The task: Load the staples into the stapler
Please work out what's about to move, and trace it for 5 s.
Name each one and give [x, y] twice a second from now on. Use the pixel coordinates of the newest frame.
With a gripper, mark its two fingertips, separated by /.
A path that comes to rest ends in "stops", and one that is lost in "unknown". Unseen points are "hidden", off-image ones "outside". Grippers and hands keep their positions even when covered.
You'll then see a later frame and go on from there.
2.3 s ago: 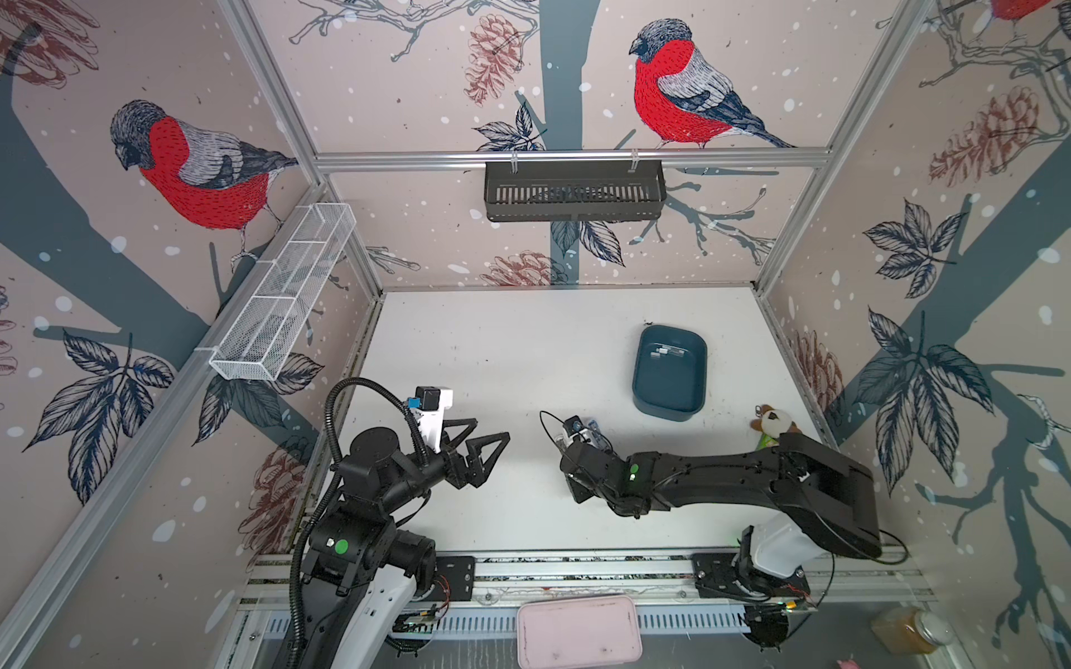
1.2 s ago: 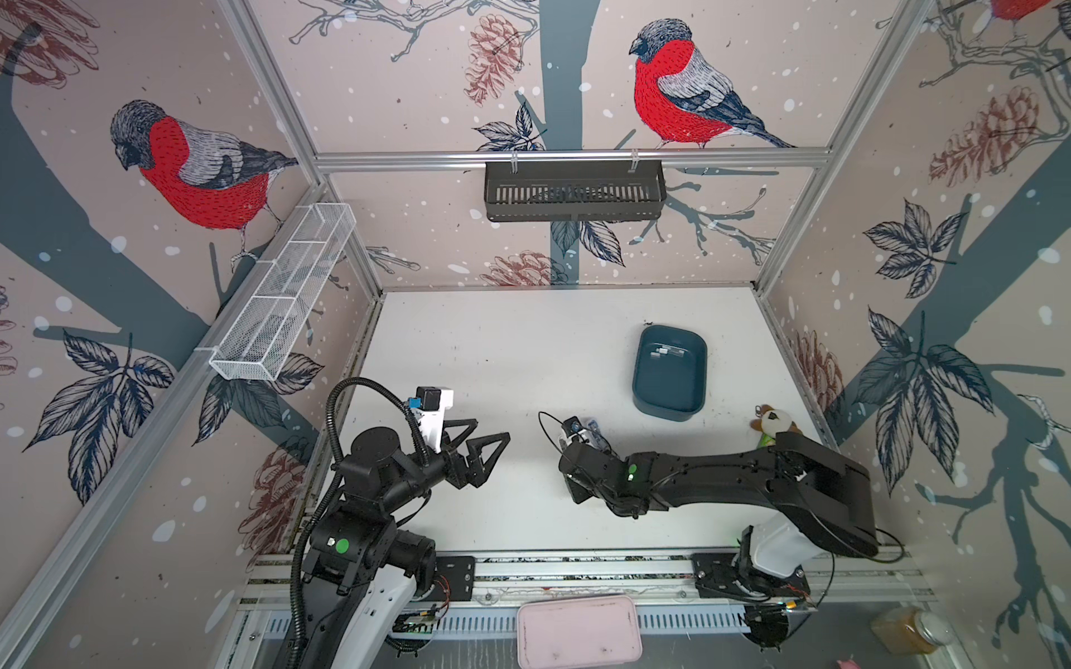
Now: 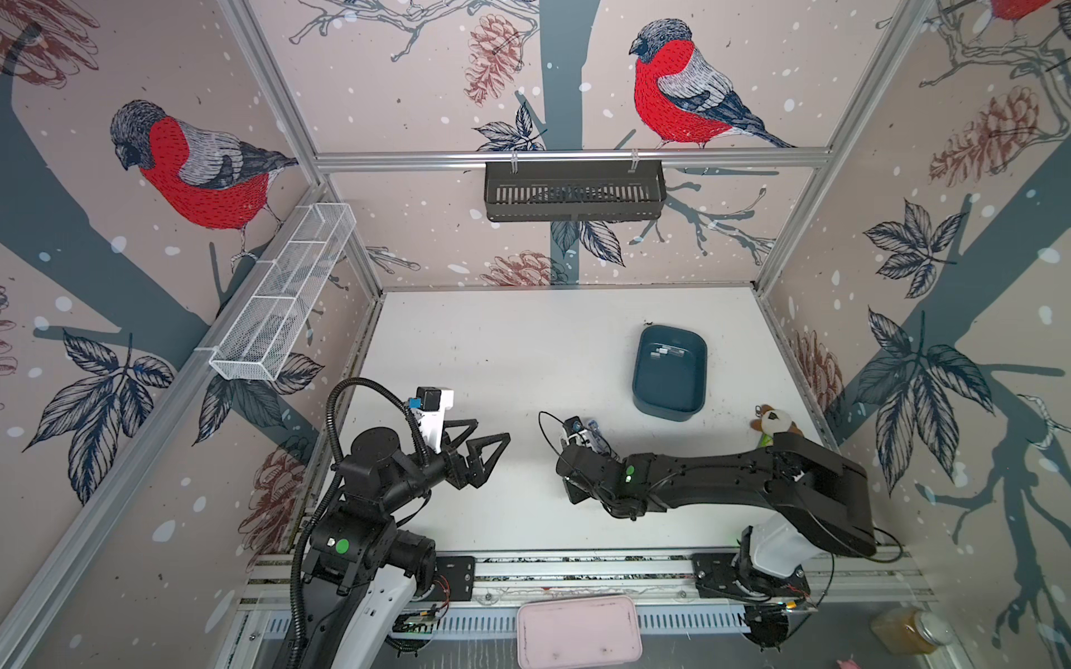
robot's left gripper: [478, 422]/[508, 436] [479, 422]/[509, 436] [480, 422]/[510, 437] [481, 422]/[511, 436] [513, 443]/[539, 451] [538, 462]/[560, 463] [554, 469]/[569, 468] [556, 474]/[569, 473] [559, 478]/[570, 476] stops
robot's right gripper: [568, 470]/[574, 467] [570, 470]/[576, 467] [568, 469]/[579, 464] [571, 465]/[579, 461] [588, 458]/[596, 455] [585, 457]/[591, 455] [579, 465]/[584, 463] [576, 468]/[580, 467] stops

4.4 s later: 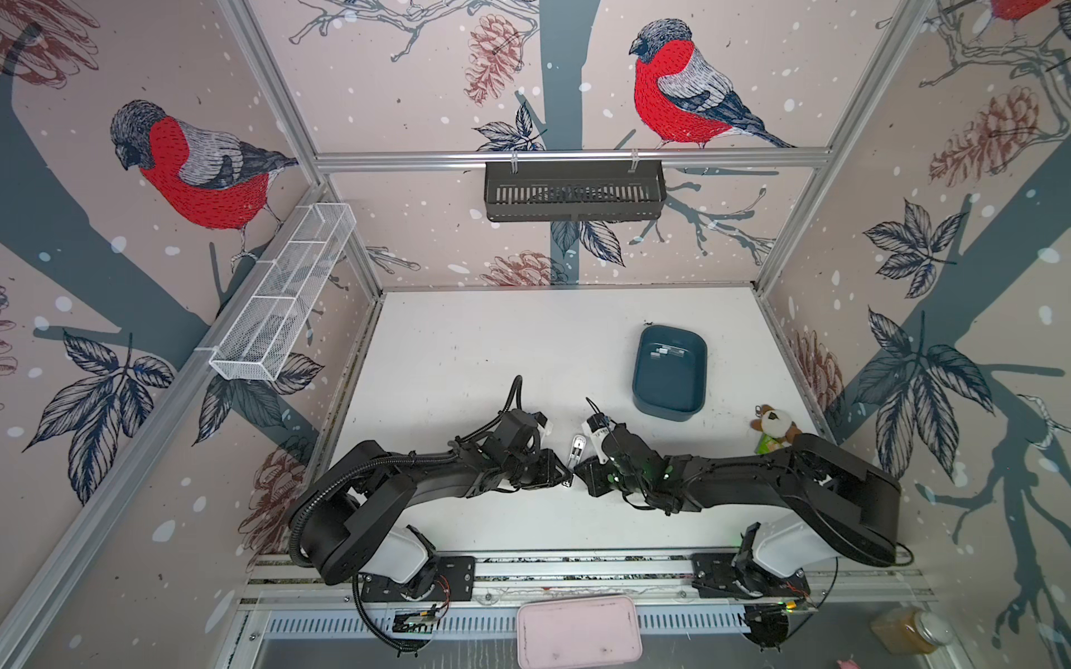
robot's left gripper: [562, 477]/[570, 476] [565, 475]/[571, 474] [566, 475]/[571, 474] [566, 473]/[570, 473] [563, 472]/[573, 470] [556, 461]/[569, 460] [539, 466]/[564, 463] [541, 461]/[562, 458] [540, 458]/[557, 456] [543, 457]/[557, 454] [546, 453]/[557, 451]

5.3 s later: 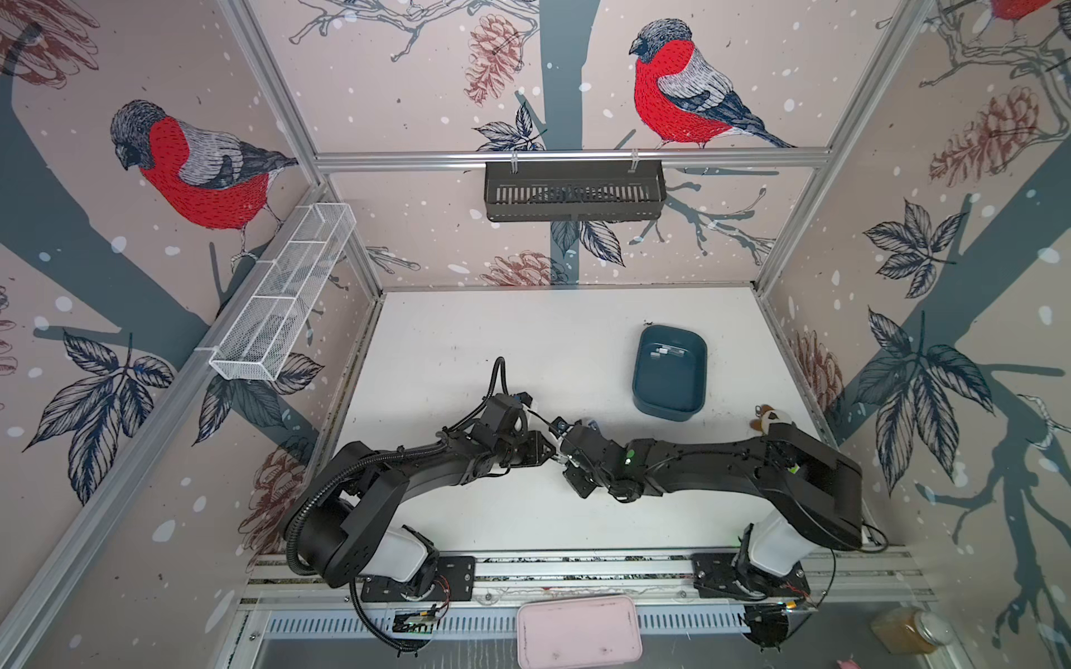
robot's right gripper: [568, 468]/[574, 462] [571, 464]/[574, 460] [576, 448]/[578, 446] [569, 463]/[576, 455] [569, 462]/[575, 455] [571, 460]/[574, 457] [571, 456]/[574, 453] [568, 447]/[569, 446] [568, 454]/[571, 450] stops

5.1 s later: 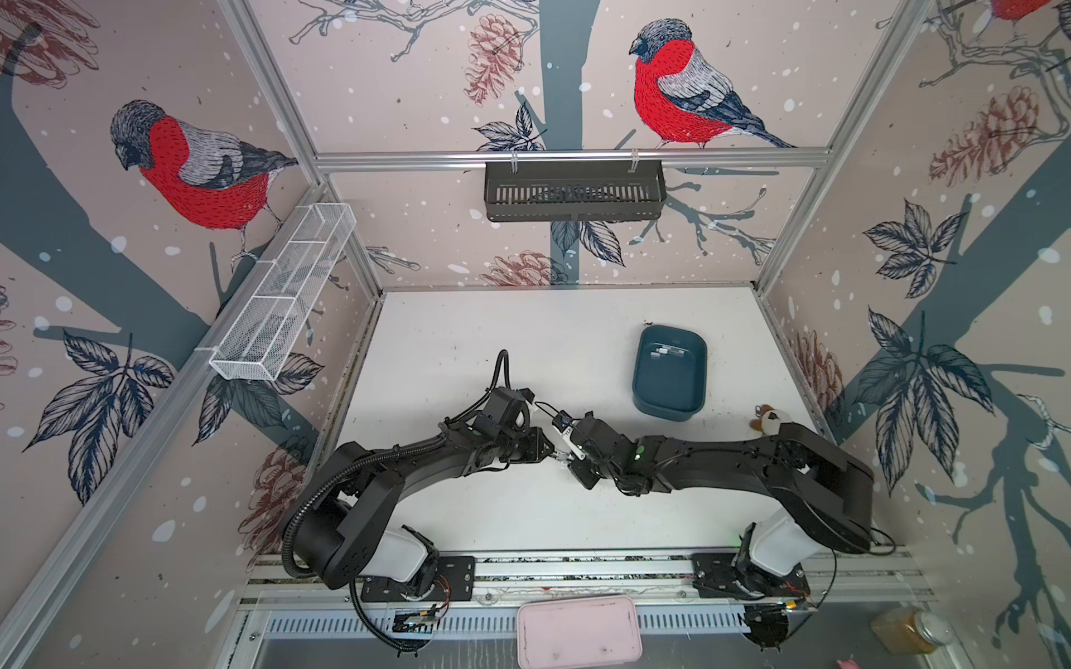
robot's left gripper: [547, 450]/[554, 450] [547, 451]/[554, 451] [532, 445]/[548, 444] [521, 432]/[553, 430] [516, 440]/[549, 437] [527, 449]/[555, 448] [530, 450]/[556, 449] [531, 447]/[557, 446] [562, 442]/[581, 443] [576, 443]/[585, 444] [576, 445]/[584, 446]
robot's right gripper: [572, 454]/[573, 453] [574, 444]/[575, 443] [586, 440]/[588, 438] [583, 453]/[585, 452] [575, 459]/[577, 457] [571, 451]/[573, 450] [568, 453]/[570, 451] [568, 454]/[570, 452] [591, 444]/[594, 442] [624, 441]/[631, 438] [627, 442]/[633, 440]

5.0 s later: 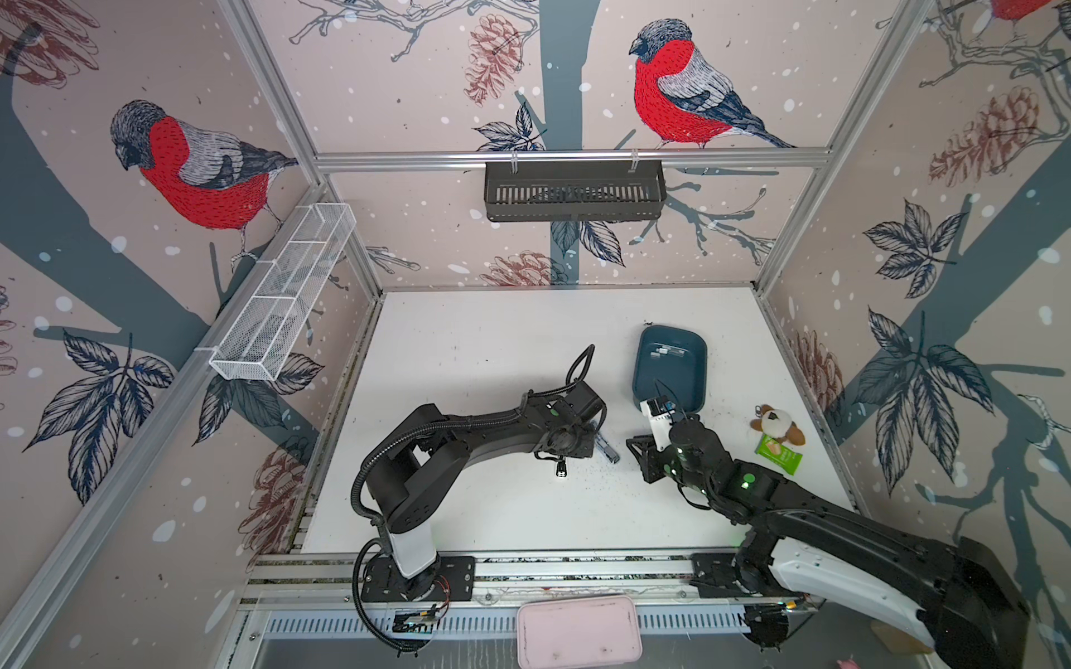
robot's left gripper: [576, 445]/[584, 446] [575, 447]/[582, 448] [575, 449]/[581, 450] [577, 448]/[581, 449] [578, 449]/[579, 449] [575, 452]/[576, 452] [571, 424]/[573, 424] [580, 405]/[580, 405] stops
robot's right gripper: [627, 442]/[633, 440] [628, 442]/[634, 439] [627, 444]/[633, 441] [628, 444]/[633, 442] [628, 444]/[633, 442] [628, 442]/[632, 440] [627, 408]/[631, 407] [612, 393]/[612, 392] [598, 386]/[598, 385] [587, 390]/[587, 389] [585, 390]/[584, 389]

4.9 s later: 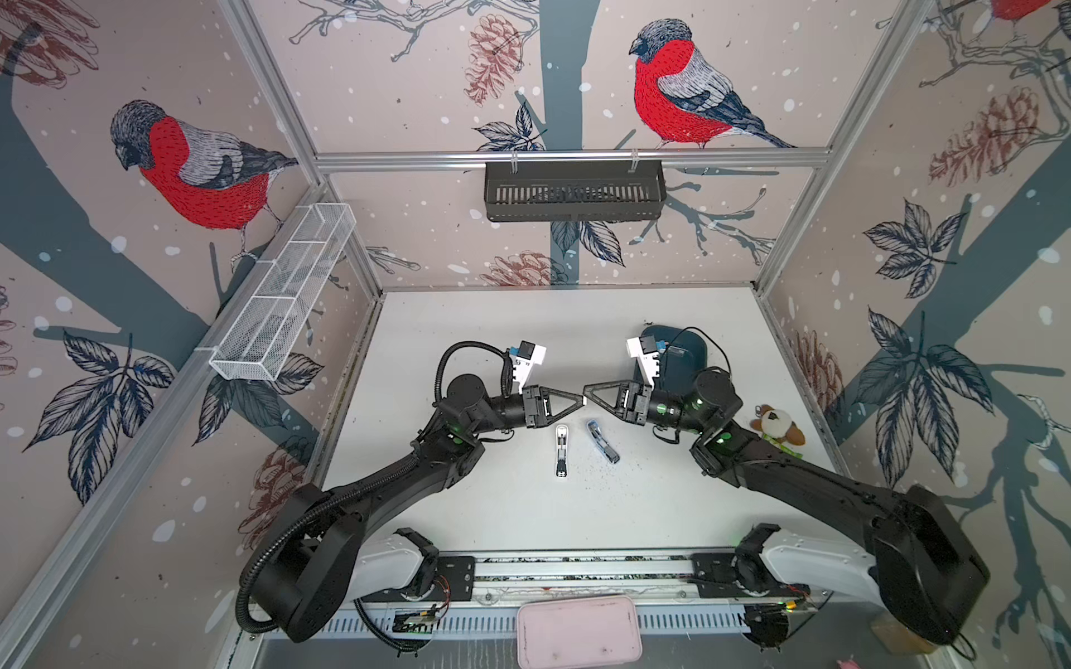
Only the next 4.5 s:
robot's left gripper: [584, 401]/[584, 401] [584, 402]/[585, 402] [579, 404]/[580, 404] [545, 440]/[551, 438] [539, 472]/[546, 471] [552, 470]/[558, 470] [557, 470]/[563, 470] [557, 468]/[562, 468] [542, 444]/[553, 445] [488, 443]/[528, 448]
robot's right gripper: [585, 390]/[584, 389] [584, 389]/[584, 389] [586, 389]/[586, 389] [588, 408]/[591, 408] [599, 423]/[604, 422] [599, 426]/[603, 424] [601, 425]/[605, 424] [603, 426]/[607, 425] [583, 445]/[588, 443] [558, 452]/[563, 450]

